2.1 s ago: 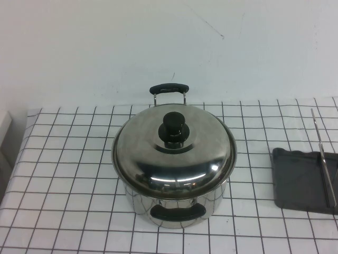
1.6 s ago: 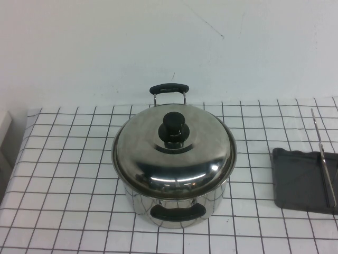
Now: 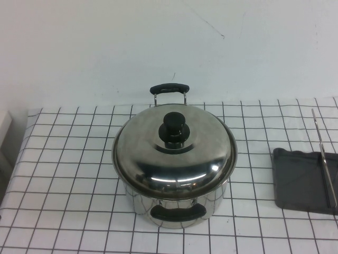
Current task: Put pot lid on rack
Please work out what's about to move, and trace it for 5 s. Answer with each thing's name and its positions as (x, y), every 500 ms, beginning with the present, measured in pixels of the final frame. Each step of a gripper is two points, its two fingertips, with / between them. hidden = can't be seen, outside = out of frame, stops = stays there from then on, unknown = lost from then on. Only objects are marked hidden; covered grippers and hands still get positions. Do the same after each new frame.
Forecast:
steel pot lid with black knob: (174, 149) (174, 149) (174, 149) (174, 149) (174, 149) (178, 139) (198, 129) (226, 125) (248, 120) (265, 114) (270, 100)
robot's left gripper: outside (20, 127)/(39, 131) (148, 108)/(178, 123) (170, 103)/(197, 116) (167, 112)/(192, 120) (186, 108)/(201, 115) (197, 59)/(213, 65) (213, 67)/(219, 60) (215, 92)/(218, 80) (243, 69)/(253, 67) (254, 42)/(266, 44)

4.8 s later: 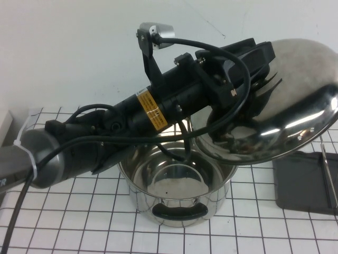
steel pot lid with black knob: (270, 102) (270, 99) (258, 82) (248, 93) (261, 93) (279, 88) (299, 92) (318, 101) (332, 114) stops
robot's left gripper: (256, 45)/(268, 48) (254, 42)/(266, 43) (243, 31)/(254, 29) (220, 38)/(228, 35) (245, 51)/(255, 51) (246, 53)/(259, 53) (189, 57)/(199, 55) (149, 75)/(149, 76) (103, 154)/(104, 154) (96, 192)/(96, 192) (96, 191)/(96, 191)
robot's right gripper: outside (325, 121)/(320, 126) (281, 118)/(280, 120) (283, 112)/(282, 114) (299, 70)/(295, 73) (299, 70)/(298, 70) (287, 81)/(288, 80) (303, 95)/(306, 93) (320, 113)/(324, 111) (321, 107)/(325, 106) (329, 98)/(332, 98)

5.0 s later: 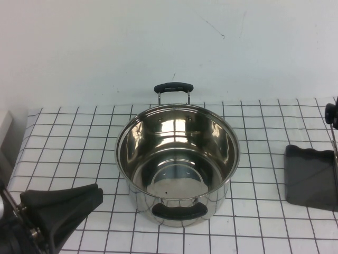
steel pot lid with black knob: (333, 114) (333, 115) (333, 124) (331, 138) stops
robot's left gripper: (96, 191)/(96, 191) (95, 191)/(95, 191) (95, 191)/(95, 191) (95, 192)/(95, 192) (88, 188)/(89, 188) (22, 184)/(22, 184) outside outside (29, 231)/(29, 231) (56, 253)/(56, 253) outside
robot's right gripper: (329, 98)/(332, 98) (332, 97)/(336, 97) (337, 100)/outside (332, 100)/outside outside outside outside outside outside outside outside

